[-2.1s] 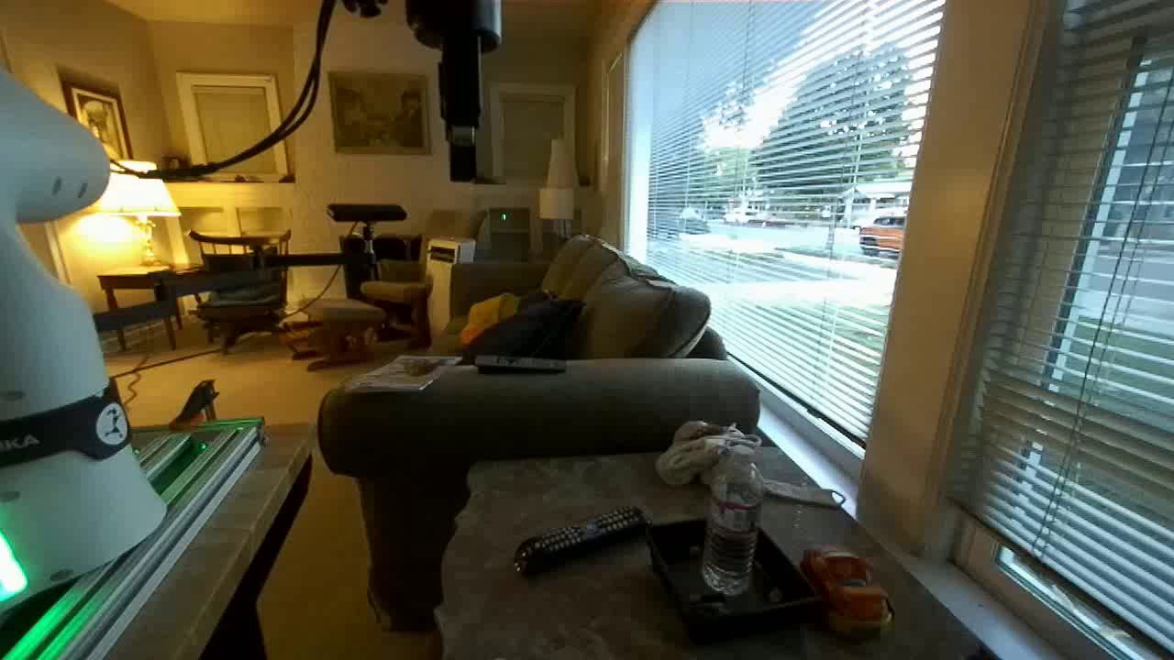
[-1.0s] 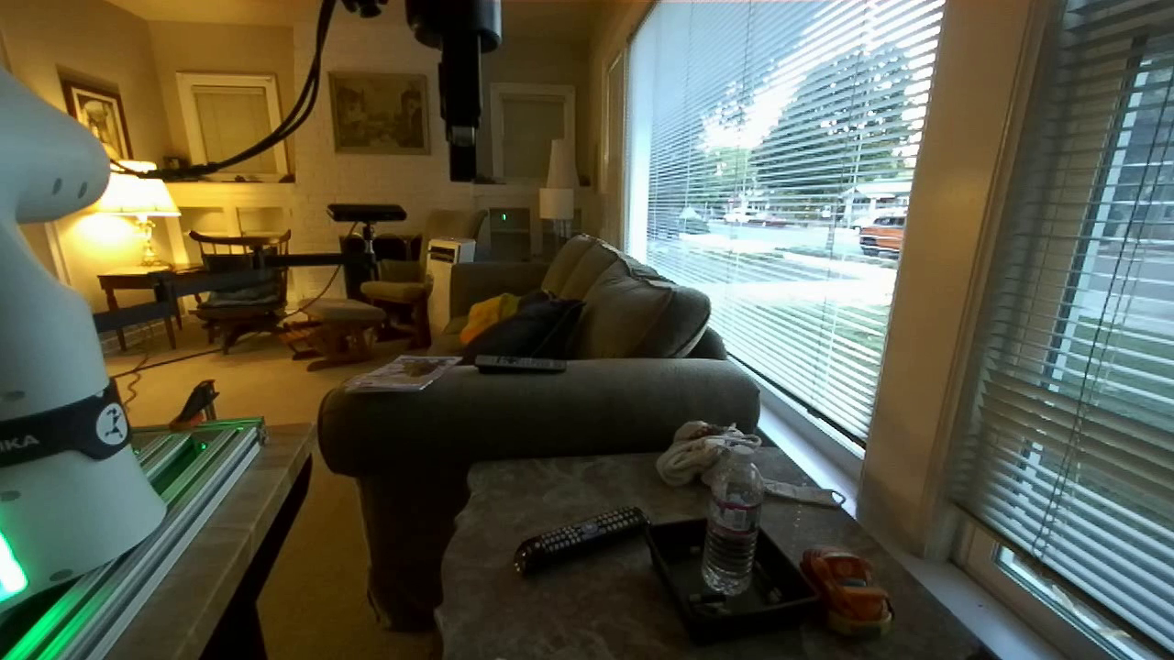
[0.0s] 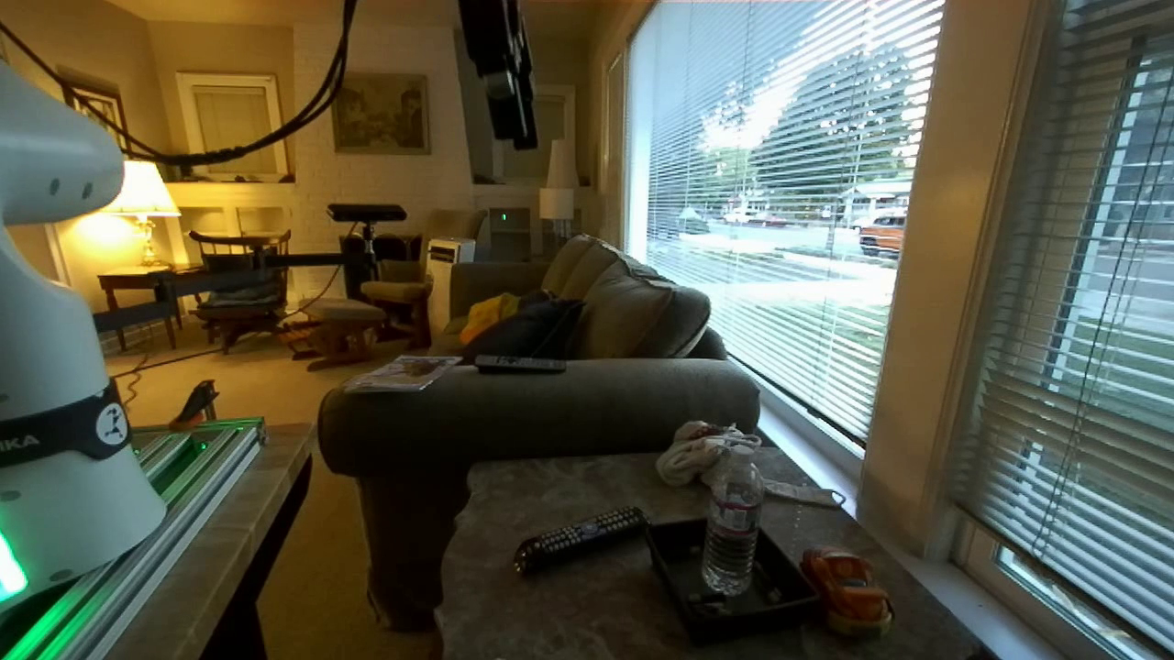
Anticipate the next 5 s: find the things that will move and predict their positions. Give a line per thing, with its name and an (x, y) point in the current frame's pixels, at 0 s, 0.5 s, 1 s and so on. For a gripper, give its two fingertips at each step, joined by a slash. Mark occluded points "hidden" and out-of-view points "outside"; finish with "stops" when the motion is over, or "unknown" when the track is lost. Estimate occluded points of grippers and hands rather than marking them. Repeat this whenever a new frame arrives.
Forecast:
gripper: (514, 135)/(530, 148) (549, 163)/(566, 168) (567, 173)/(583, 174) (659, 290)/(658, 245) (680, 362)/(669, 307) (684, 393)/(670, 337) (692, 405)/(669, 349) (760, 457)/(706, 407) (797, 468)/(737, 422) (799, 465)/(742, 422) (782, 478)/(729, 433)

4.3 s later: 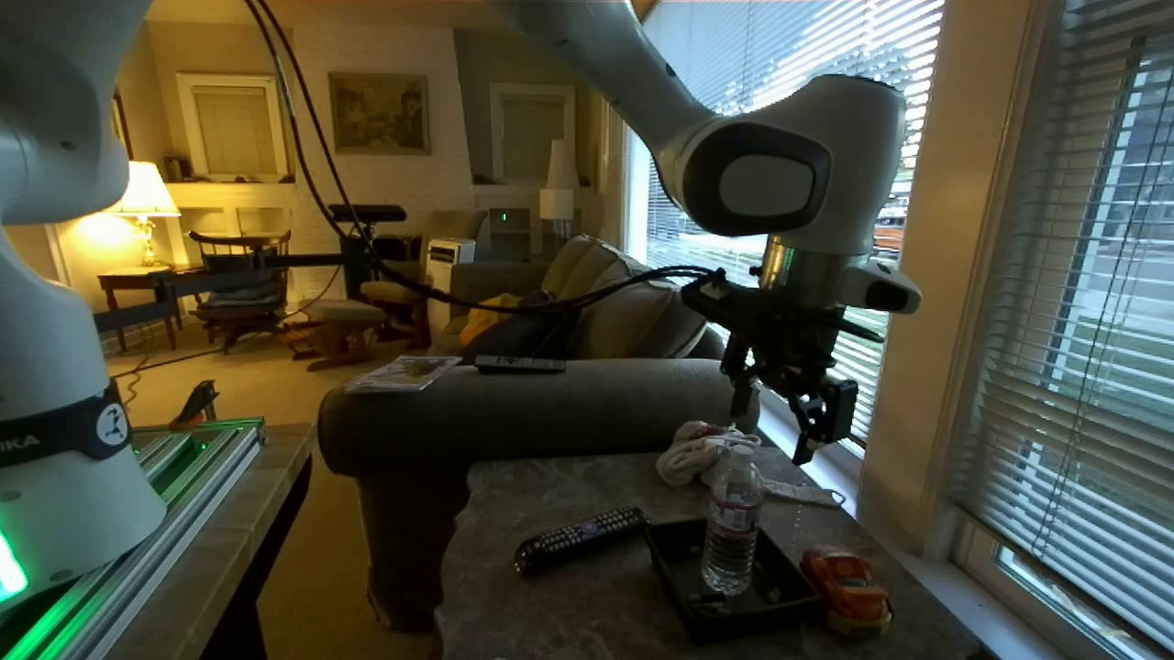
clear plastic water bottle: (732, 523) (732, 523) (732, 523) (733, 523) (735, 524) (715, 498) (689, 458) (673, 436) (681, 460) (693, 473) (693, 476)
gripper: (801, 463)/(742, 419) (788, 475)/(734, 431) (775, 481)/(724, 436) (765, 482)/(728, 449) (756, 478)/(739, 462) (744, 457)/(727, 442) (708, 397)/(691, 386) (686, 386)/(669, 376) (697, 413)/(680, 403) (709, 428)/(691, 418) (709, 436)/(688, 424)

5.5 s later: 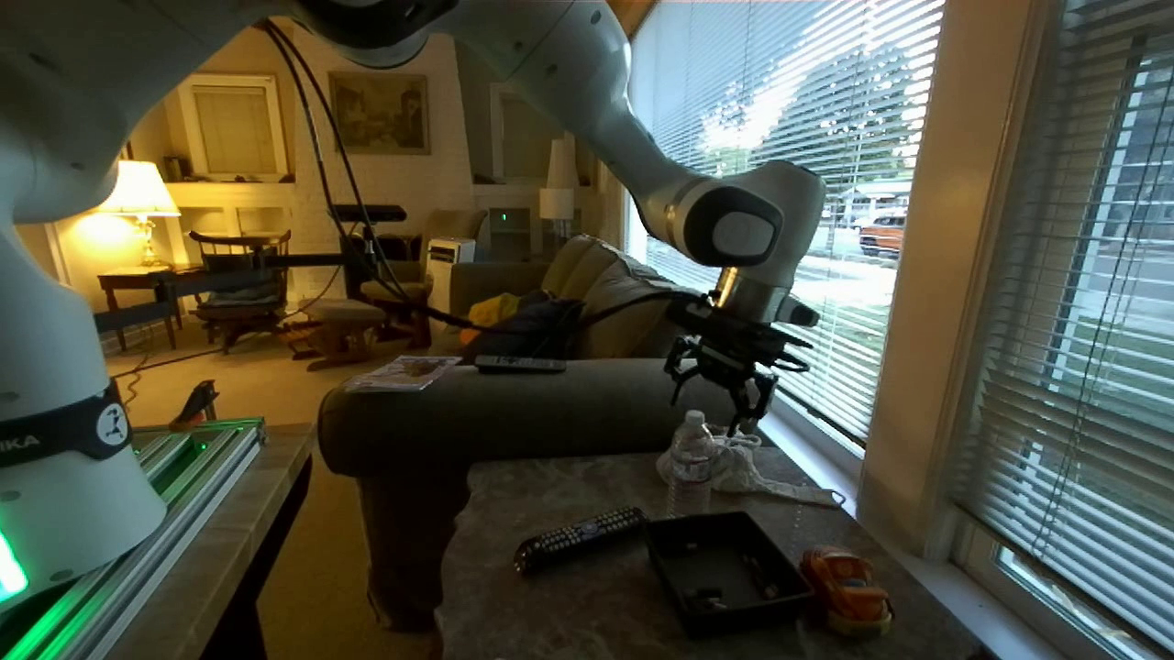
gripper: (730, 436)/(679, 408) (770, 422)/(709, 395) (838, 433)/(760, 406) (813, 446)/(736, 418) (815, 500)/(734, 474) (860, 522)/(772, 503) (866, 525)/(777, 507) (918, 526)/(829, 523) (924, 548)/(841, 551) (903, 553)/(831, 561) (887, 558)/(820, 570)

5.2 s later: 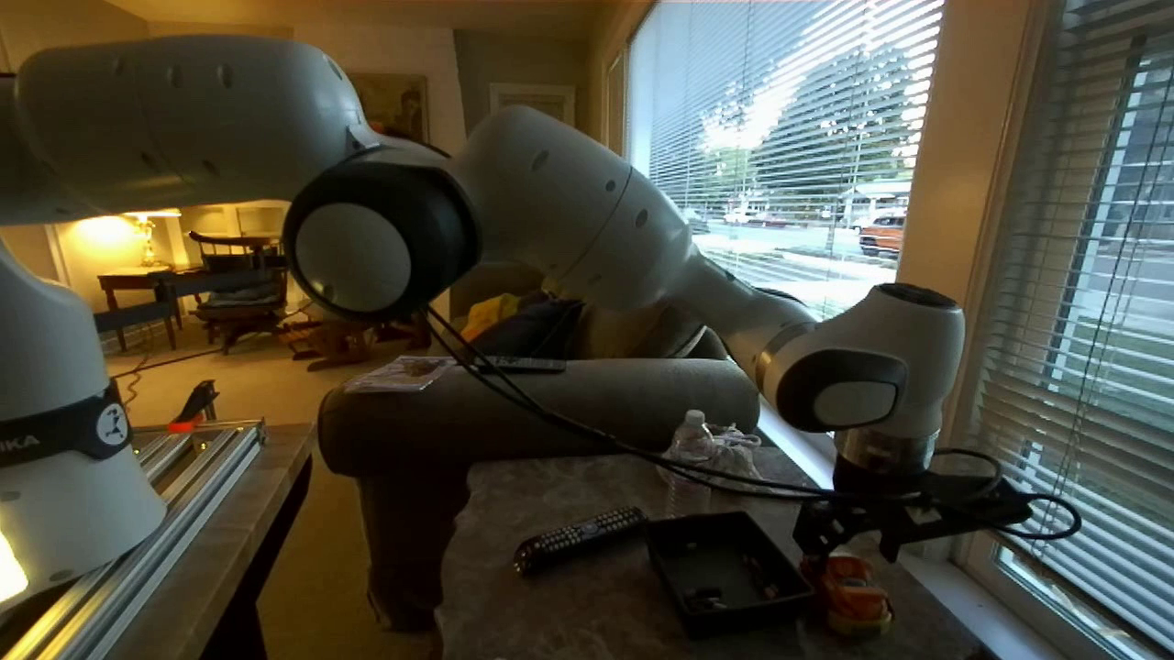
gripper: (885, 561)/(819, 573) (883, 573)/(818, 586) (895, 580)/(831, 597) (914, 579)/(851, 602) (906, 587)/(840, 607) (901, 595)/(835, 616) (888, 578)/(822, 597) (866, 589)/(828, 599) (861, 585)/(835, 592) (846, 579)/(844, 579) (857, 561)/(824, 574)

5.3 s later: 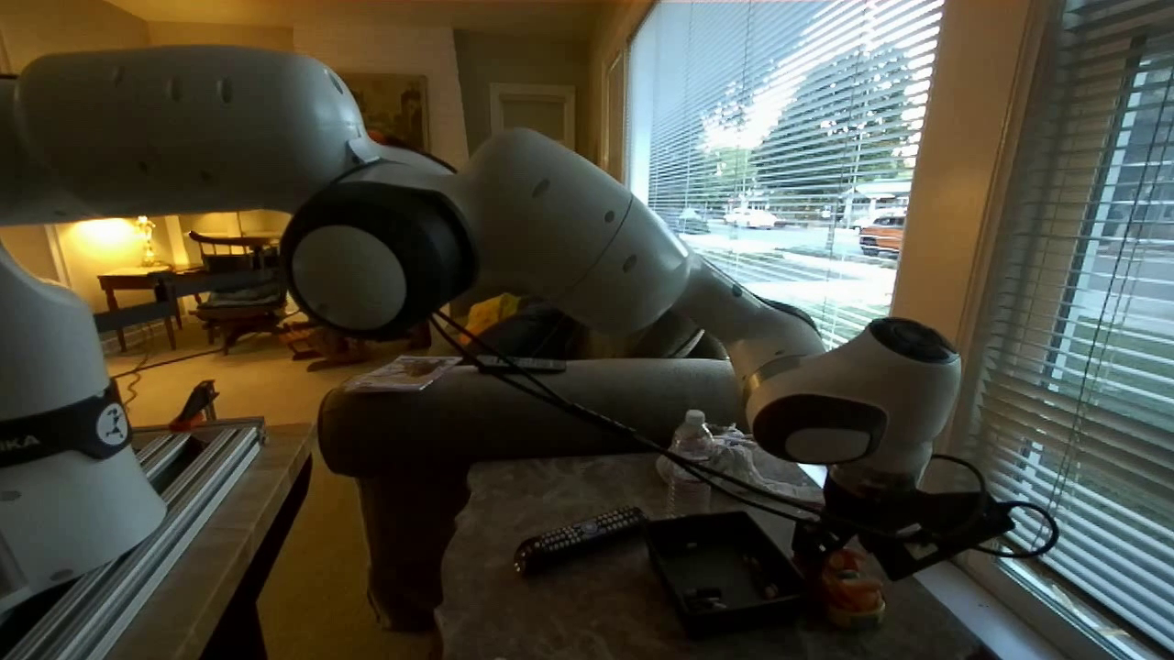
gripper: (863, 552)/(815, 572) (883, 563)/(826, 590) (892, 572)/(835, 601) (883, 566)/(828, 595) (882, 563)/(826, 592) (913, 560)/(857, 595) (914, 573)/(853, 604) (900, 585)/(833, 607) (899, 593)/(831, 612) (889, 593)/(819, 608) (883, 594)/(814, 610)

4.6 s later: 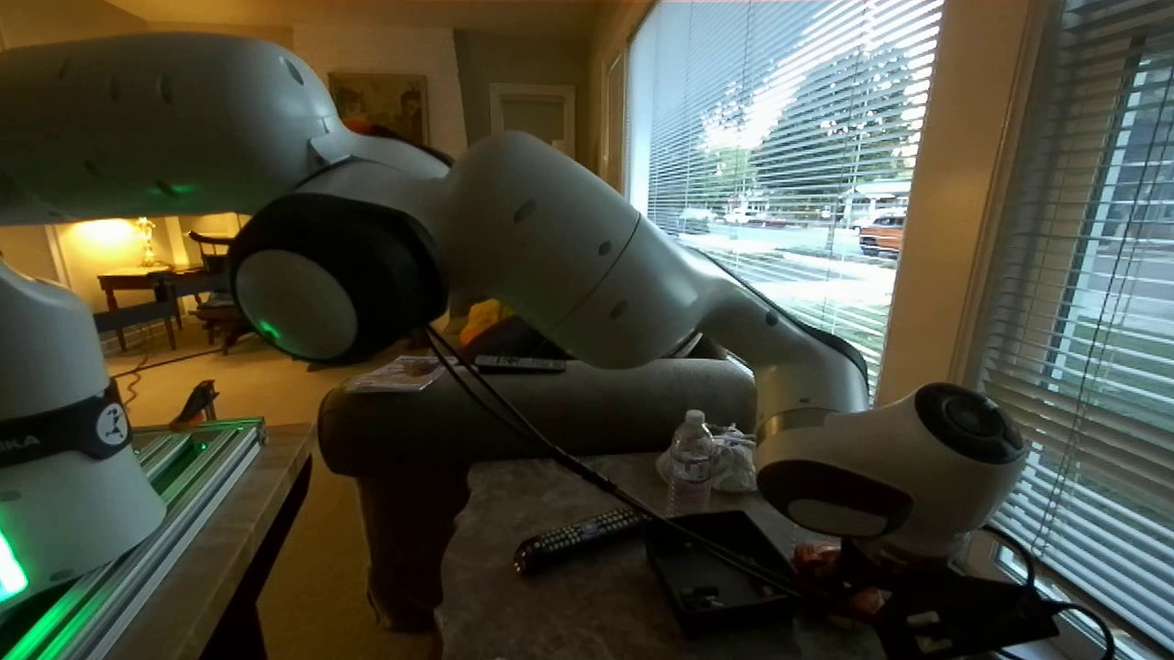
black square tray: (726, 572) (724, 570) (723, 570) (722, 569) (706, 559) (695, 554) stops
orange tape measure: (838, 583) (838, 583) (833, 577) (828, 573) (814, 554) (803, 543) stops
gripper: (888, 593)/(818, 608) (881, 595)/(813, 611) (875, 596)/(812, 612) (846, 605)/(818, 612) (851, 572)/(805, 590) (834, 542)/(785, 564) (852, 581)/(798, 602) (850, 559)/(799, 582) (836, 529)/(788, 552) (840, 523)/(794, 549) (845, 522)/(797, 549)

